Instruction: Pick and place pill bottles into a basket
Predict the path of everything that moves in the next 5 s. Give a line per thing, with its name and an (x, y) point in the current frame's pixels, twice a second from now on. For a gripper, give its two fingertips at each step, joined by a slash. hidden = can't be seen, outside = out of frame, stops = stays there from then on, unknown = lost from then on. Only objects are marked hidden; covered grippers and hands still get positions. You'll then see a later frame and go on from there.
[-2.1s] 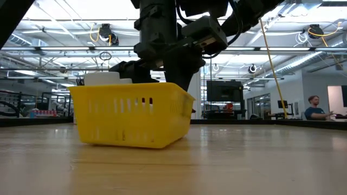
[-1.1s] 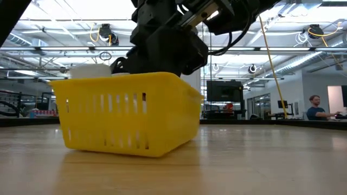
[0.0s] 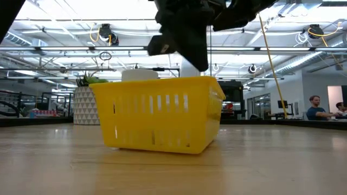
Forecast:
yellow plastic basket: (158, 114) (158, 114) (158, 114) (158, 114) (158, 114) (158, 114) (160, 114) (170, 113) (195, 109) (184, 110) (175, 113)
white pill bottle: (141, 108) (141, 108) (141, 108) (141, 108) (141, 108) (141, 108) (143, 108) (151, 105) (159, 92) (151, 94) (144, 99)
white pill bottle: (173, 119) (173, 119) (173, 119) (173, 119) (173, 119) (173, 119) (176, 120) (189, 122) (204, 120) (195, 121) (187, 122)
robot's left gripper: (203, 69)/(203, 69) (199, 54)/(199, 53) outside outside outside (135, 2)/(135, 1) (135, 2)/(135, 1) (135, 2)/(135, 1) (135, 2)/(135, 1) (135, 2)/(135, 1) outside
robot's right gripper: (213, 27)/(215, 31) outside outside (217, 11)/(207, 20) (211, 64)/(198, 67) (198, 73)/(183, 77) (199, 86)/(183, 92) (206, 92)/(180, 98) (233, 114)/(201, 118) (213, 118)/(187, 121) (215, 131)/(191, 133)

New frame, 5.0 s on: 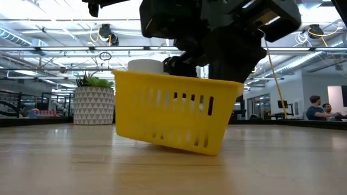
yellow plastic basket: (175, 113) (170, 114) (171, 113) (165, 113) (159, 114) (160, 115) (165, 114) (170, 114) stops
white pill bottle: (144, 99) (140, 101) (139, 99) (134, 98) (125, 99) (122, 104) (126, 108) (133, 109) stops
white pill bottle: (187, 122) (183, 122) (183, 121) (178, 120) (176, 121) (177, 119) (172, 82) (163, 23) hidden hidden hidden
white pill bottle: hidden hidden hidden hidden (209, 108) (215, 108) (216, 108) (212, 110) stops
robot's right gripper: (215, 131)/(191, 133) (213, 136)/(192, 138) (216, 136)/(185, 138) (208, 134)/(181, 136) (204, 135)/(186, 136) (200, 136)/(189, 136) (190, 107)/(181, 109) (171, 46)/(165, 52) outside outside outside

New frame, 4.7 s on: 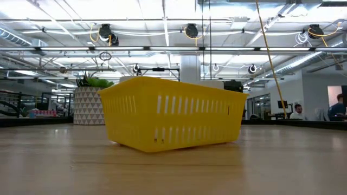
robot's right gripper: outside outside outside outside outside outside outside outside/(187, 2) outside outside outside

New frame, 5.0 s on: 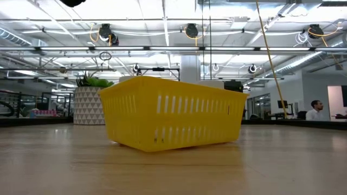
robot's left gripper: outside outside outside outside outside outside outside outside outside outside (164, 4)/outside
robot's right gripper: outside outside outside outside outside outside outside outside outside outside outside/(141, 16)

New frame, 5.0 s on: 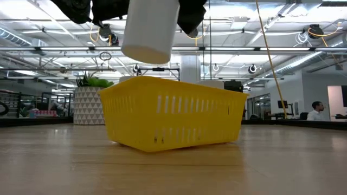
white pill bottle: (136, 110) (136, 110) (135, 109) (140, 108) (146, 107) stops
white pill bottle: (151, 21) (156, 44) (166, 67) (179, 74) (191, 70) (195, 91) (195, 106) stops
robot's left gripper: (164, 4)/outside (165, 5)/outside (165, 5)/outside (165, 5)/outside (165, 5)/outside (165, 5)/outside (165, 5)/outside (164, 5)/outside (141, 13)/outside (125, 27)/(124, 11) (120, 47)/(116, 33)
robot's right gripper: outside/(141, 16) (148, 11)/(146, 30) (150, 27)/(147, 45) (167, 50)/(162, 67) (177, 38)/(169, 61) (181, 31)/(170, 60) (182, 16)/(166, 54) outside outside outside outside/(279, 2)

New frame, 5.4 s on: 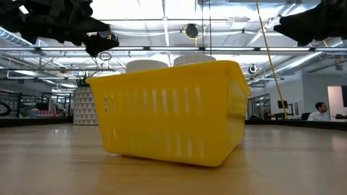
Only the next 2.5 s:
robot's left gripper: (120, 44)/(111, 29) (119, 45)/(109, 31) (108, 67)/(97, 53) (100, 71)/(90, 58) (95, 64)/(84, 51) (95, 68)/(84, 54)
robot's right gripper: (279, 17)/(274, 24) (278, 38)/(273, 45) (278, 30)/(271, 40) (276, 35)/(269, 45) (279, 36)/(271, 45) (298, 32)/(282, 43)

